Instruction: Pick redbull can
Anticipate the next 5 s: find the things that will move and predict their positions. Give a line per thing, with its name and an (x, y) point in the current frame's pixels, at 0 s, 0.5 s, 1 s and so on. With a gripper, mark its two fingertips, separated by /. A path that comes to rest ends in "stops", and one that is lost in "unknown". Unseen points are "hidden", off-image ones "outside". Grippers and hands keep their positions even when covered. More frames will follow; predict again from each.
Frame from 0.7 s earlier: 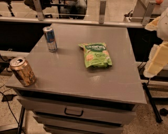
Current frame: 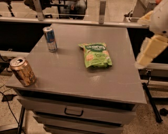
robot gripper: (138, 66)/(138, 22) (115, 52)/(116, 14) (91, 38)/(93, 6) (75, 29)/(78, 1) (67, 35)/(72, 5) (56, 39)/(67, 13) (48, 41)/(61, 18) (45, 41)/(58, 21) (43, 41)/(54, 24) (42, 40)/(51, 26) (42, 36)/(49, 27)

